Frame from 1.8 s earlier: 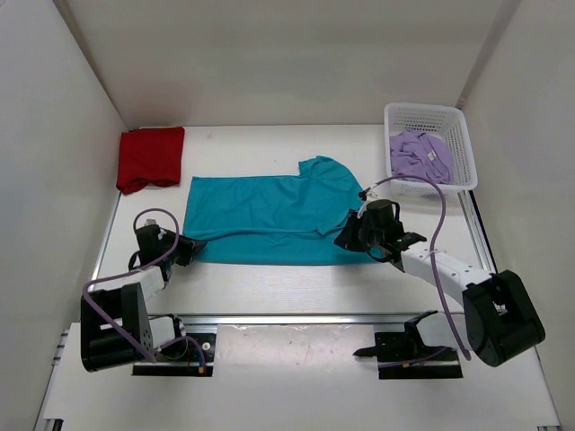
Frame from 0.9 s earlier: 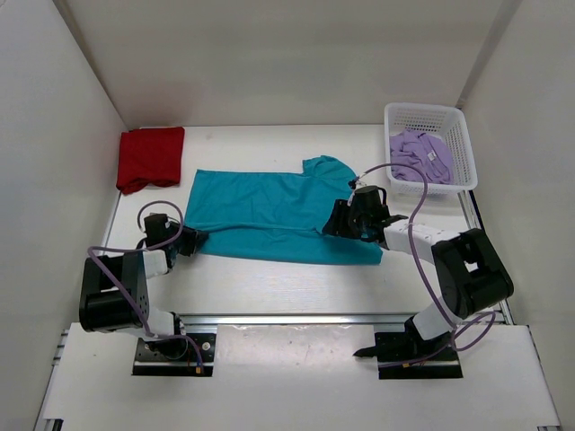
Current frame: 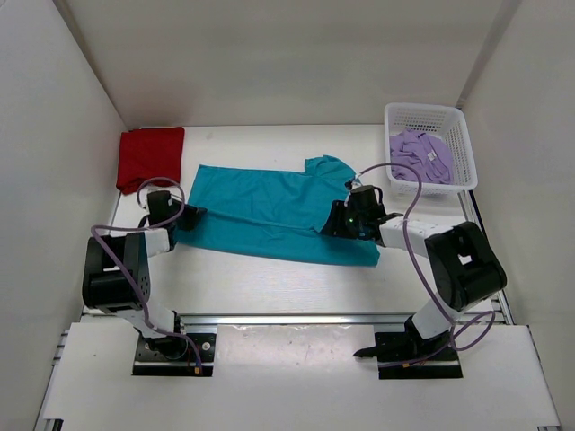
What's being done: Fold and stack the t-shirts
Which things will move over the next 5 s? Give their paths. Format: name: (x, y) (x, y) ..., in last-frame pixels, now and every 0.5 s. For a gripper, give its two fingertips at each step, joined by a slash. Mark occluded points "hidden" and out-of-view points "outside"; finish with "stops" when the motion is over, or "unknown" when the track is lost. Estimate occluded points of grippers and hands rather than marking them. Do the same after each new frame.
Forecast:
teal t-shirt: (286, 213) (286, 213) (286, 213) (286, 213) (286, 213) (285, 219) (286, 233) (286, 236) (288, 234) (291, 232) (294, 230)
robot's left gripper: (204, 209)/(204, 209) (202, 199)/(208, 185) (232, 229)/(238, 223) (233, 232)/(237, 227) (235, 234)/(240, 228) (238, 240)/(242, 236) (232, 244)/(238, 238) (233, 219)/(234, 218) (223, 218)/(224, 218) (222, 210)/(222, 210) (198, 200)/(203, 193)
robot's right gripper: (322, 231)/(332, 232) (315, 211)/(322, 213) (327, 218)/(330, 219) (315, 216)/(317, 216) (307, 205)/(312, 206) (337, 251)/(338, 251) (344, 243)/(347, 244) (325, 168)/(333, 169) (319, 174)/(328, 173) (331, 172)/(333, 172) (340, 161)/(352, 164)

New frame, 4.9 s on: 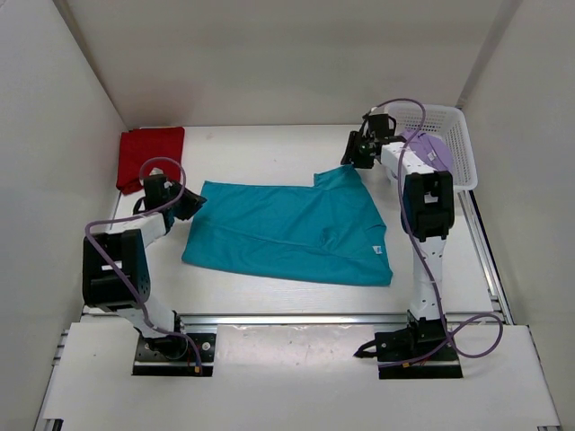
teal t-shirt: (294, 230) (294, 229) (294, 229) (294, 229) (292, 232) (289, 238) (289, 243) (289, 246) stops
robot's left gripper: (201, 204)/(205, 199) (201, 182)/(210, 174) (211, 180)/(212, 179) (209, 183)/(209, 183) (204, 182)/(204, 182) (197, 184)/(197, 184) (194, 201)/(194, 201) (201, 196)/(203, 193) (231, 226)/(232, 225) (253, 220)/(255, 219) (244, 236)/(245, 234)
robot's right gripper: (342, 163)/(352, 165) (344, 155)/(355, 158) (348, 160)/(349, 160) (347, 160)/(349, 161) (347, 172)/(349, 172) (360, 203)/(362, 203) (363, 244)/(365, 244) (353, 251)/(355, 250) (341, 270)/(343, 270) (340, 265)/(342, 265) (343, 256)/(346, 256)

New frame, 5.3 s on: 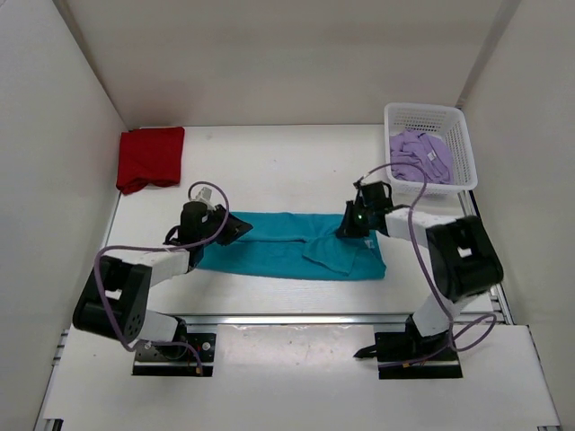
teal t-shirt: (284, 245) (261, 211) (257, 200) (258, 201) (279, 207) (299, 210) (299, 212) (298, 210) (296, 199) (297, 195) (297, 193)
robot's left gripper: (250, 228)/(251, 226) (246, 231)/(250, 229) (239, 238)/(239, 238) (229, 232)/(229, 232) (246, 244)/(246, 244) (259, 278)/(267, 278) (274, 285)/(277, 285) (265, 300)/(265, 300) (266, 229)/(266, 229) (266, 203)/(266, 203) (265, 204)/(269, 202)
robot's right gripper: (337, 234)/(338, 234) (288, 166)/(292, 166) (288, 199)/(295, 198) (247, 237)/(254, 237) (311, 236)/(313, 236) (336, 275)/(344, 276) (335, 285)/(336, 286) (331, 300)/(333, 300) (331, 222)/(333, 222) (329, 198)/(330, 199) (327, 198)/(332, 199)

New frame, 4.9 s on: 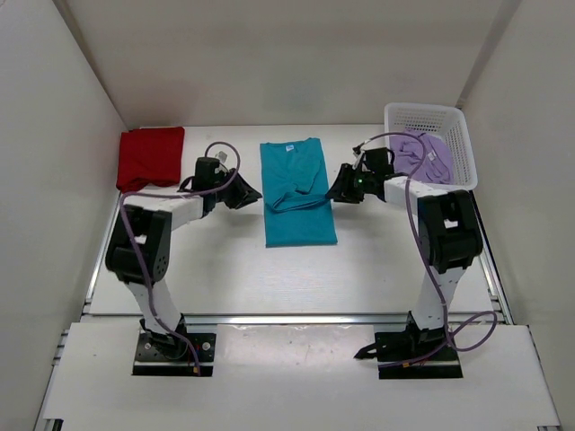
teal t-shirt: (297, 193) (297, 193) (289, 186) (288, 186) (288, 186) (288, 186) (293, 194) (296, 220) (300, 227) (299, 206) (296, 198)
robot's left gripper: (258, 199)/(261, 196) (281, 243)/(283, 242) (279, 249)/(280, 248) (268, 246)/(271, 245) (260, 244)/(267, 240) (265, 240)/(268, 238) (266, 237)/(266, 237) (254, 289)/(254, 289) (260, 224)/(260, 224) (255, 191)/(255, 191) (259, 181)/(263, 177)
robot's right gripper: (325, 196)/(333, 199) (303, 214)/(304, 214) (294, 201)/(295, 201) (304, 181)/(305, 182) (332, 226)/(334, 226) (326, 225)/(334, 227) (325, 228)/(326, 228) (324, 292)/(325, 292) (337, 223)/(339, 223) (323, 175)/(325, 176) (326, 178)/(328, 179)

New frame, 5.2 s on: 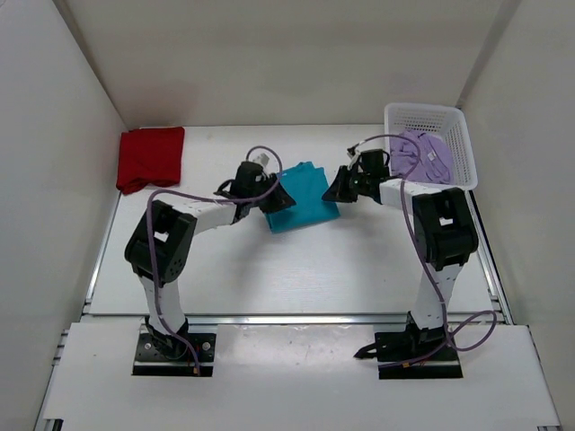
teal t-shirt: (296, 198) (292, 199) (294, 199) (288, 174) (240, 142) (151, 153) (147, 157) stops
purple t-shirt: (420, 157) (420, 157) (420, 157) (420, 157) (420, 157) (420, 157) (420, 157) (420, 157) (420, 157) (411, 141) (346, 152)
robot's left gripper: (288, 204)/(293, 202) (265, 232)/(274, 226) (251, 214)/(265, 204) (281, 183)/(281, 183) (187, 112)/(188, 112) (160, 202)/(163, 180) (279, 187)/(280, 187) (292, 249)/(292, 249) (286, 250)/(288, 250) (282, 247)/(287, 246) (249, 233)/(254, 229)
robot's right gripper: (322, 197)/(323, 198) (317, 214)/(321, 215) (315, 224)/(324, 225) (321, 223)/(330, 224) (326, 230)/(334, 232) (319, 237)/(324, 238) (351, 166)/(353, 166) (416, 161)/(429, 168) (418, 155)/(424, 157) (416, 127)/(418, 127) (351, 28)/(354, 26)

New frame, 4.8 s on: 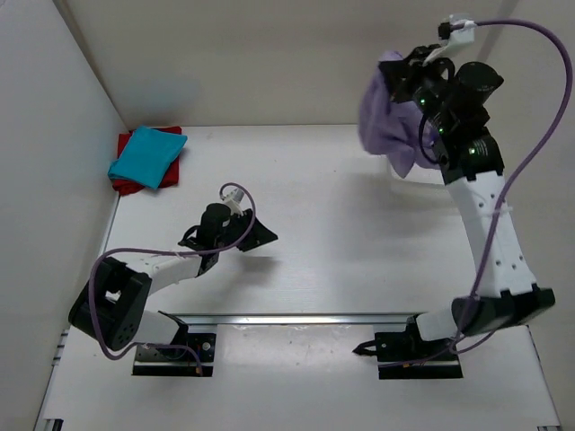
purple t-shirt: (399, 119) (270, 200) (288, 222) (288, 223) (287, 223) (287, 223) (288, 223) (291, 221) (314, 207) (343, 212) (349, 212)
robot's left gripper: (271, 238)/(277, 236) (229, 229)/(234, 224) (219, 231)/(224, 225) (227, 241)/(235, 236) (197, 172)/(203, 166) (183, 156)/(186, 151) (183, 157)/(185, 151) (177, 154)/(179, 149) (201, 162)/(204, 157) (274, 260)/(285, 257) (302, 272)/(302, 272)
robot's right gripper: (381, 63)/(384, 63) (332, 94)/(334, 93) (321, 134)/(330, 135) (316, 226)/(317, 226) (231, 242)/(241, 232) (199, 244)/(211, 230) (198, 251)/(207, 238) (216, 240)/(217, 238) (314, 153)/(316, 152) (415, 151)/(418, 151) (403, 154)/(406, 154)

